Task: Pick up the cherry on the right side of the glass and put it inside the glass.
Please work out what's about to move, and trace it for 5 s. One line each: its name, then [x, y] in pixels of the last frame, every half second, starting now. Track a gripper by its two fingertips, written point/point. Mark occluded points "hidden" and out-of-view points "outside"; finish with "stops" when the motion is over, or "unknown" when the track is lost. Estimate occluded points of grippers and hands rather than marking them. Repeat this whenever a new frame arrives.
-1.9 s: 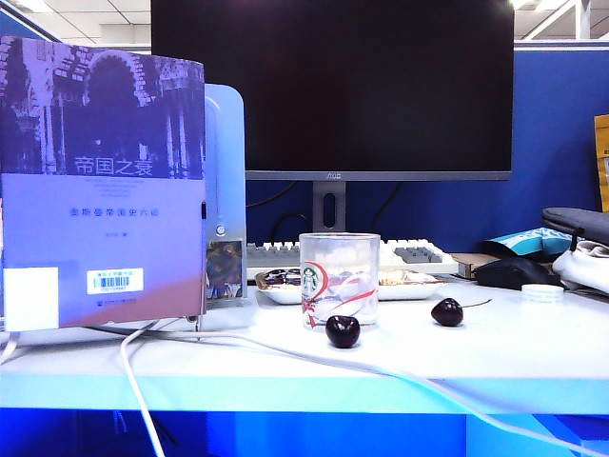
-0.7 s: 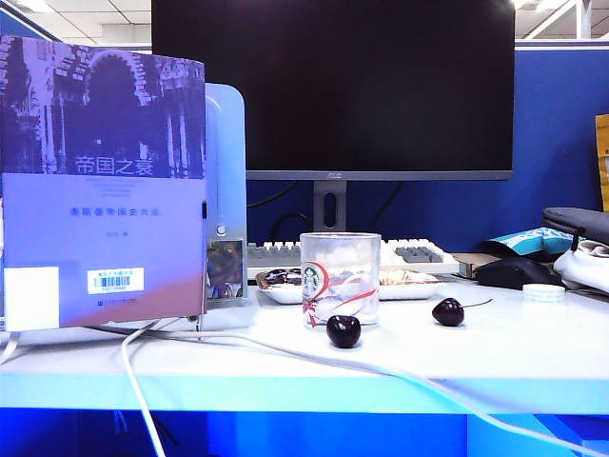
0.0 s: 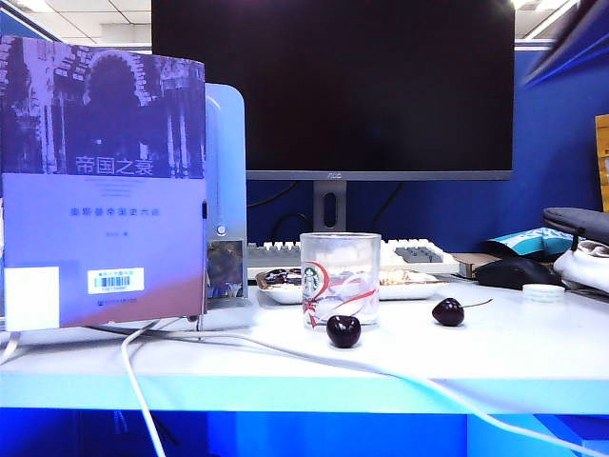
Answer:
dark red cherry with stem: [448, 312] [448, 312] [448, 312] [448, 312] [448, 312] [448, 312] [448, 312] [448, 312] [444, 296] [430, 249] [396, 181]
robot's right gripper: [527, 77]/[528, 78] [446, 121]/[448, 123] [445, 194]/[507, 210] [437, 254]/[498, 268] [424, 267]/[483, 283] [415, 288]/[473, 303] [420, 306]/[476, 317] [426, 315]/[466, 322] [433, 317]/[456, 322] [413, 263]/[434, 268] [389, 178]/[408, 189]

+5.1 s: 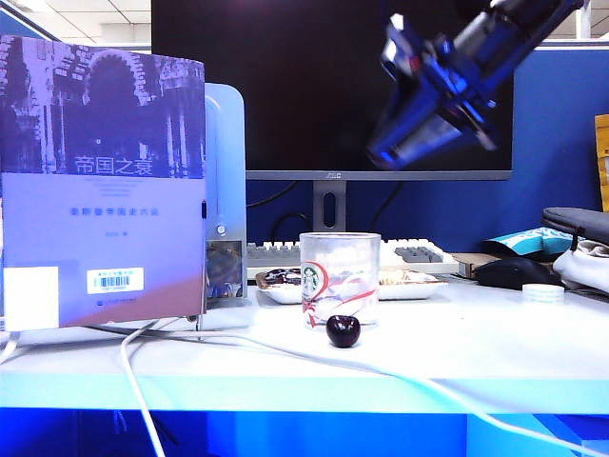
dark red cherry with stem: [383, 157] [369, 154] [343, 195] [349, 247] [346, 304] stops
robot's right gripper: [372, 153]/[390, 169] [358, 143]/[374, 162] [322, 194]/[341, 208] [322, 199]/[366, 223] [340, 149]/[341, 149] outside outside outside outside outside outside

